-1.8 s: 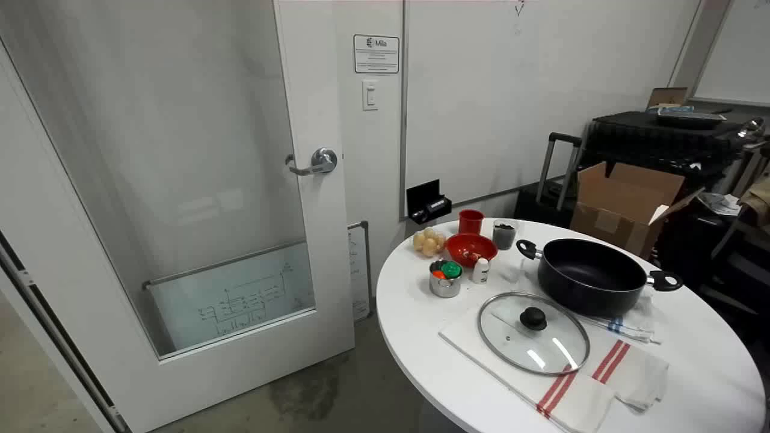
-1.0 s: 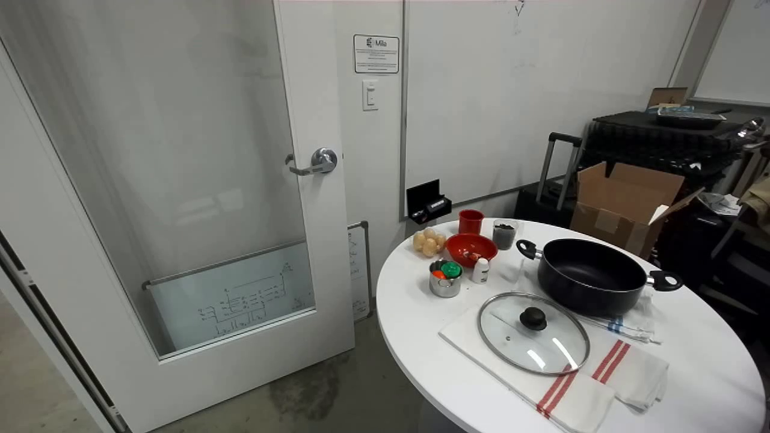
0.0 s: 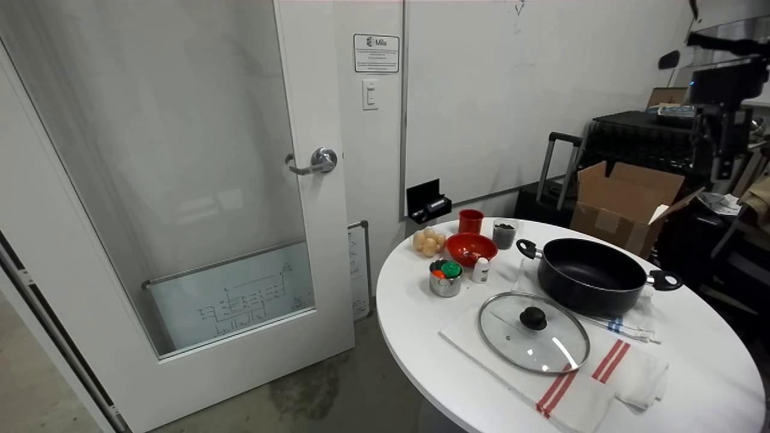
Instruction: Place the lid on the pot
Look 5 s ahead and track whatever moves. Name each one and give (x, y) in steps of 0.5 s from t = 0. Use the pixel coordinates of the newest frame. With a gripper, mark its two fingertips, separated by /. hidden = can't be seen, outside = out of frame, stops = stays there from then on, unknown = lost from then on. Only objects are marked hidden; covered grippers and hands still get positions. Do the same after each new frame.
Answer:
glass lid with black knob: (534, 332) (534, 332) (534, 332) (534, 332) (534, 332) (534, 332) (533, 332) (533, 331) (528, 309) (523, 287) (529, 263)
gripper: (703, 167)/(722, 179) (616, 204)/(629, 223) (565, 242)/(575, 263) (544, 272)/(554, 295) (536, 291)/(545, 316) (531, 302)/(541, 326) (529, 306)/(538, 329) (528, 312)/(533, 325) (523, 305)/(528, 318) (512, 276)/(516, 288) (524, 241)/(527, 252)

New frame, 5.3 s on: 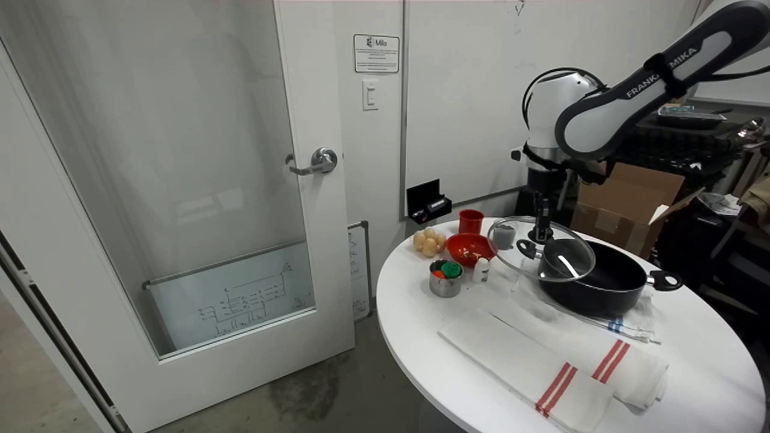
glass lid with black knob: (541, 248) (561, 244) (576, 247) (584, 250) (592, 253) (598, 257) stops
gripper: (539, 230)/(540, 240) (561, 227)/(559, 235) (578, 231)/(573, 237) (590, 235)/(584, 240) (597, 235)/(590, 240) (601, 240)/(593, 245) (602, 245)/(594, 250) stops

